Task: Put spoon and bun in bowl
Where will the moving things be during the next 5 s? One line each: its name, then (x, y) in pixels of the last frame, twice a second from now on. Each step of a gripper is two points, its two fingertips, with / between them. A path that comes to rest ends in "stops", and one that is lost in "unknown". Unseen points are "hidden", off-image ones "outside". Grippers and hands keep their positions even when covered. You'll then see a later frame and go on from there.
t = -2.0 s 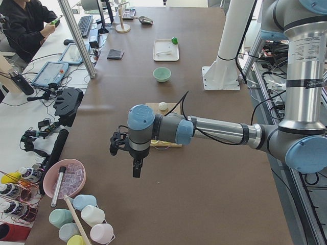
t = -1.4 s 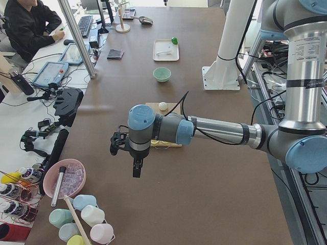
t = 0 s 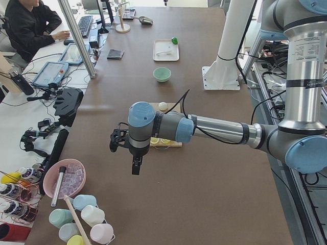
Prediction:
robot's left gripper: (136, 173)/(140, 154) (128, 138)/(136, 124) (132, 113)/(141, 102) (137, 102)/(144, 90) (139, 100)/(146, 89) (142, 101)/(149, 91) (142, 102)/(149, 91) (142, 102)/(149, 91) (142, 104)/(148, 93) (146, 106)/(153, 95) (154, 108)/(160, 99)
robot's right gripper: (165, 5)/(166, 1) (159, 7)/(158, 4) (158, 16)/(155, 14) (154, 28)/(153, 25) (156, 44)/(156, 40) (160, 52)/(160, 47) (161, 54)/(161, 50) (161, 54)/(160, 51) (160, 53)/(160, 53) (157, 50)/(157, 49) (153, 48)/(153, 47)

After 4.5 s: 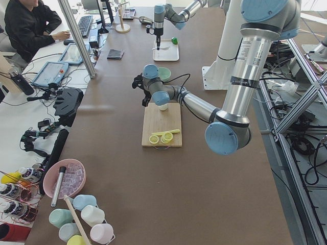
white spoon: (162, 48) (160, 48) (158, 48) (156, 51) (156, 57) (155, 64) (156, 69) hidden hidden hidden hidden
robot's left gripper: (146, 106)/(152, 95) (154, 108)/(160, 98) (157, 109)/(162, 101) (161, 104)/(162, 102) (158, 98)/(159, 97) (156, 98)/(157, 97) (155, 98)/(156, 97) (153, 97)/(154, 96) (152, 87)/(152, 86) (156, 71)/(156, 70) (158, 71)/(158, 70)
robot's right gripper: (157, 50)/(157, 49) (153, 48)/(153, 47) (152, 48)/(152, 48) (152, 50)/(152, 49) (153, 57)/(153, 56) (148, 64)/(148, 63) (149, 70)/(150, 69) (152, 72)/(152, 71) (148, 63)/(149, 58) (144, 45)/(145, 41) (146, 36)/(146, 32)

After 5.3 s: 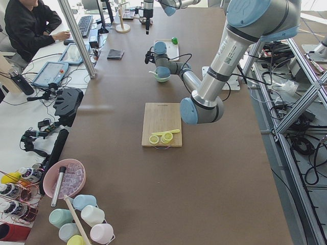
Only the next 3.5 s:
robot's left gripper: (160, 72)/(160, 70) (156, 73)/(159, 63) (133, 83)/(140, 74) (116, 118)/(124, 106) (124, 155)/(129, 140) (141, 172)/(141, 154) (147, 178)/(146, 160) (146, 178)/(146, 159)
robot's right gripper: (146, 34)/(147, 30) (146, 32)/(147, 28) (149, 20)/(148, 16) (151, 10)/(151, 6) (158, 8)/(159, 4) (160, 5)/(162, 2) stops

